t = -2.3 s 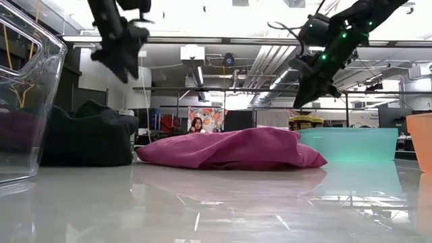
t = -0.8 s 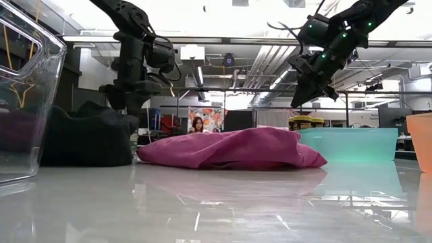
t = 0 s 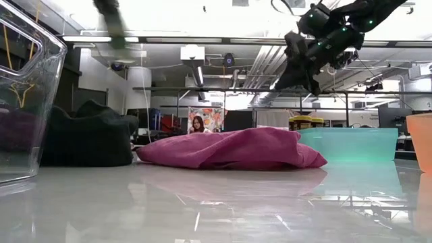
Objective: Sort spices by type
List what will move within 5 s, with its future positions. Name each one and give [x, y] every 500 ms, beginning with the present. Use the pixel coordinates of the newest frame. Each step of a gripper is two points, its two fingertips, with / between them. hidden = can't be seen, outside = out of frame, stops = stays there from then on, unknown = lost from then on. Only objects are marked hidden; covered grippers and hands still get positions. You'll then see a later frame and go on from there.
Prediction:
robot's left gripper: [114, 25]/[110, 15] outside outside outside outside [127, 30]/outside [352, 5]/outside outside outside outside outside
robot's right gripper: [275, 88]/[275, 88] [265, 68]/[265, 68] [266, 62]/[266, 62] [267, 62]/[267, 62] [272, 41]/[272, 41] [297, 11]/[297, 11] [306, 31]/[306, 31] [306, 34]/[306, 34] stops

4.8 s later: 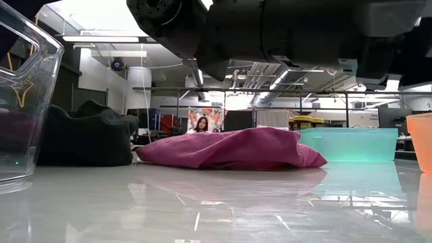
robot's left gripper: outside outside outside [416, 137]/[416, 137] outside outside outside [421, 66]/outside [407, 51]/outside outside [411, 69]/outside
robot's right gripper: [307, 36]/[307, 36] [306, 37]/[306, 37] [306, 37]/[306, 37] outside outside outside outside outside outside outside outside

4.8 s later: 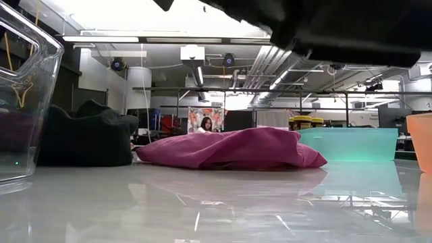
green-labelled spice jar: hidden hidden [406, 114] [391, 116] [381, 117] [292, 45] hidden hidden hidden hidden hidden
robot's left gripper: [416, 59]/outside [403, 84]/outside [385, 87]/outside [374, 99]/outside [336, 110]/[396, 96] [317, 75]/[333, 70] outside outside outside outside outside
robot's right gripper: outside outside outside outside outside [400, 28]/[400, 28] [369, 28]/[369, 28] [353, 32]/[353, 32] [324, 30]/[324, 30] [318, 32]/[318, 32] [318, 32]/[318, 32]

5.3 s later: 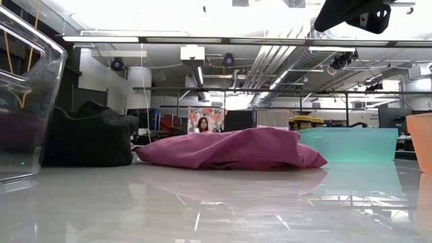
toy pizza slice: [139, 150] [139, 150] [139, 150] [139, 150] [139, 150] [139, 150] [183, 92] [209, 58] hidden hidden hidden
robot's left gripper: outside outside [120, 69]/[126, 60] [105, 118]/[119, 122] [103, 141]/[120, 148] [113, 151]/[114, 151] [169, 86]/[169, 86] [240, 45]/[240, 45] outside outside outside
robot's right gripper: [318, 32]/[318, 32] [318, 33]/[318, 33] [288, 54]/[288, 54] [272, 79]/[272, 79] [268, 86]/[268, 86] [267, 86]/[267, 86] [278, 69]/[278, 69] [369, 67]/[369, 67] outside outside outside

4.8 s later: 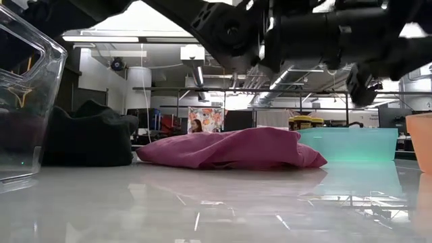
magenta cloth: [234, 150] [234, 150] [234, 150] [234, 150] [234, 150] [234, 150] [234, 150] [263, 152] [269, 153] [269, 153] [266, 148]
robot's left gripper: outside outside [285, 37]/[292, 26] [273, 121]/[273, 121] [281, 140]/[281, 140] [280, 161]/[280, 161] [279, 165]/[279, 165] [309, 127]/[309, 127] outside outside outside
robot's right gripper: outside outside [411, 45]/[411, 45] [352, 61]/[352, 61] [337, 66]/[337, 66] [337, 66]/[337, 66] [340, 67]/[340, 67] [346, 67]/[346, 67] [317, 71]/[319, 79] [324, 140]/[338, 149] [312, 162]/[325, 167]

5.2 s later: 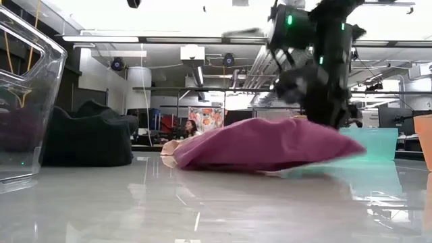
magenta cloth: [265, 145] [268, 149] [271, 152] stops
robot's left gripper: outside outside outside outside outside [113, 14]/[113, 14] [114, 36]/[114, 36] stops
robot's right gripper: [317, 153]/[319, 153] [431, 53]/[430, 54] outside outside [375, 5]/[377, 30] outside/[351, 22] [346, 7]/[346, 8] [296, 43]/[296, 43] [322, 75]/[322, 75] [326, 100]/[326, 100] [335, 90]/[335, 90]

